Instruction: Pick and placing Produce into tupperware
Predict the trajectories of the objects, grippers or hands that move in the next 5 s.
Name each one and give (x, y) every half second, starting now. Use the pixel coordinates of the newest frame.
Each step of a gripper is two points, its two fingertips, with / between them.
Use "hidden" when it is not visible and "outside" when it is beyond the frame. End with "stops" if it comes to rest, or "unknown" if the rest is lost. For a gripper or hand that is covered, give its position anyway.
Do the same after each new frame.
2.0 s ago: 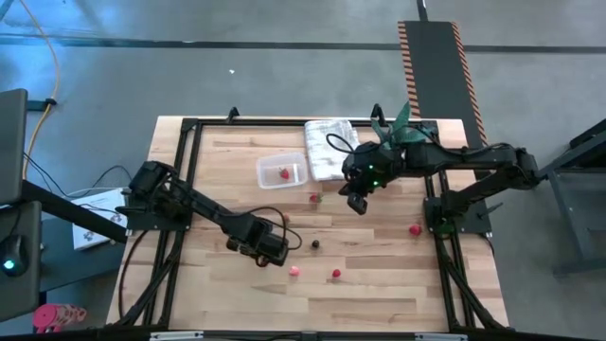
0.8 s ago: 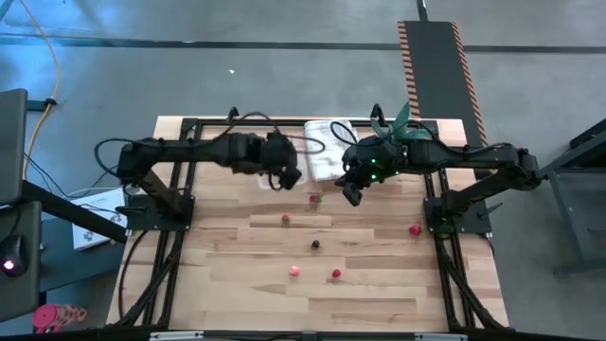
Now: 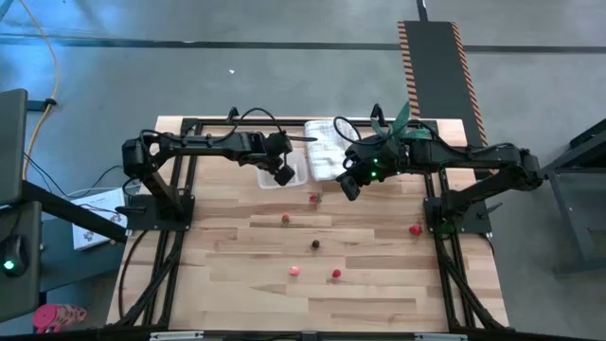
red strawberry: (315, 198) (315, 198) (315, 198) (315, 198) (315, 198) (315, 198) (315, 198) (314, 198) (299, 190) (293, 180) (294, 175)
robot's left gripper: (278, 163)/(278, 163) (280, 167)/(280, 167) (279, 166)/(285, 172) (260, 158)/(271, 168) (255, 156)/(267, 166) stops
robot's right gripper: (337, 179)/(337, 179) (337, 179)/(337, 179) (339, 183)/(339, 182) (329, 203)/(334, 198) (320, 201)/(326, 195) (320, 200)/(326, 195) (319, 202)/(324, 197) (321, 199)/(321, 198) (306, 190)/(306, 190) (301, 172)/(301, 172) (298, 177)/(298, 177)

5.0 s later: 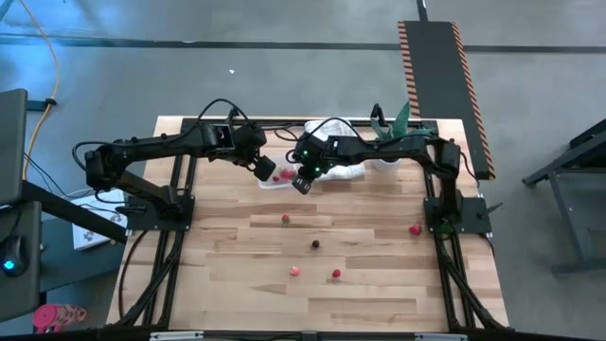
robot's left gripper: (255, 155)/(268, 164) (254, 155)/(267, 165) (259, 165)/(270, 176) (262, 165)/(273, 176) (264, 165)/(275, 177) stops
robot's right gripper: (298, 177)/(298, 177) (296, 180)/(300, 174) (326, 185)/(331, 178) (378, 211)/(386, 204) (418, 220)/(418, 220) (421, 229)/(421, 229) (422, 235)/(422, 235) (410, 225)/(410, 225) (434, 229)/(434, 229) (408, 228)/(408, 228) (402, 229)/(403, 229)

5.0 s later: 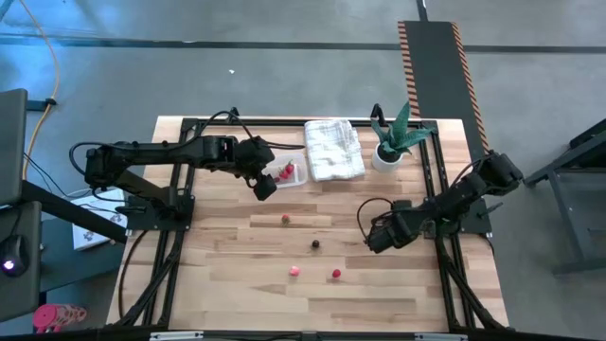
large red strawberry: hidden hidden hidden hidden (344, 173) (308, 156) (287, 167) (284, 171) stops
robot's left gripper: (266, 168)/(274, 181) (266, 170)/(274, 184) (266, 170)/(274, 184) (266, 170)/(274, 183) (244, 173)/(255, 185) (230, 171)/(243, 181) (230, 170)/(244, 180) (230, 170)/(244, 179) (258, 195)/(268, 205) (269, 226)/(277, 236) (280, 228)/(290, 234)
robot's right gripper: (402, 229)/(403, 229) (404, 231)/(413, 232) (405, 229)/(412, 230) (387, 221)/(387, 221) (335, 170)/(335, 170) (306, 160)/(306, 160) (293, 173)/(293, 173) (293, 175)/(296, 171) (308, 173)/(314, 165) (331, 150)/(339, 143) (334, 153)/(341, 145)

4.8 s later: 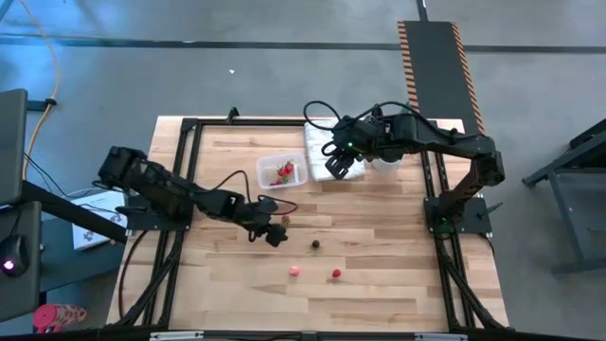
robot's left gripper: (278, 232)/(287, 239) (285, 220)/(295, 225) (283, 224)/(292, 230) (282, 224)/(292, 230) (284, 226)/(293, 231) (291, 224)/(291, 224) (296, 211)/(296, 211) (290, 207)/(294, 217) (288, 210)/(293, 222) (292, 209)/(296, 218) (300, 216)/(300, 216)

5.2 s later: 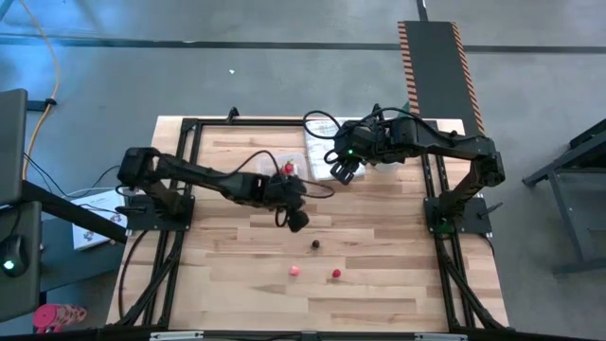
robot's left gripper: (304, 202)/(304, 202) (279, 166)/(279, 166) (272, 171)/(272, 171) (272, 170)/(277, 176) (271, 169)/(279, 179) (263, 166)/(270, 178) stops
robot's right gripper: (340, 155)/(347, 147) (341, 162)/(347, 153) (340, 170)/(347, 161) (340, 173)/(348, 165) (345, 201)/(354, 194) (338, 254)/(348, 249) (341, 259)/(351, 254) (364, 237)/(374, 232) (357, 239)/(366, 236) (347, 248)/(356, 245) (336, 261)/(345, 257)

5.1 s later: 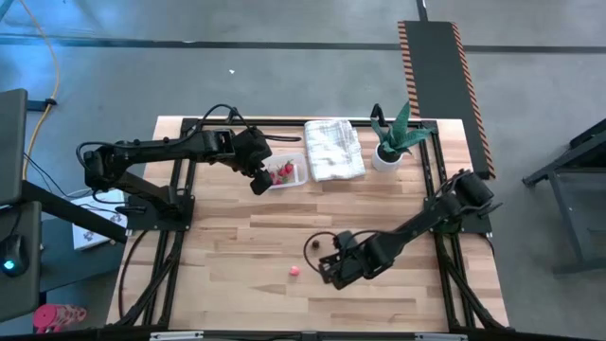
robot's right gripper: (332, 266)/(341, 262) (333, 275)/(342, 272) (334, 272)/(343, 269) (332, 276)/(340, 273) (333, 273)/(334, 272) (329, 271)/(329, 271) (326, 261)/(335, 258) (327, 261)/(339, 256) (324, 263)/(336, 259) (331, 259)/(333, 259) (322, 218)/(324, 216)

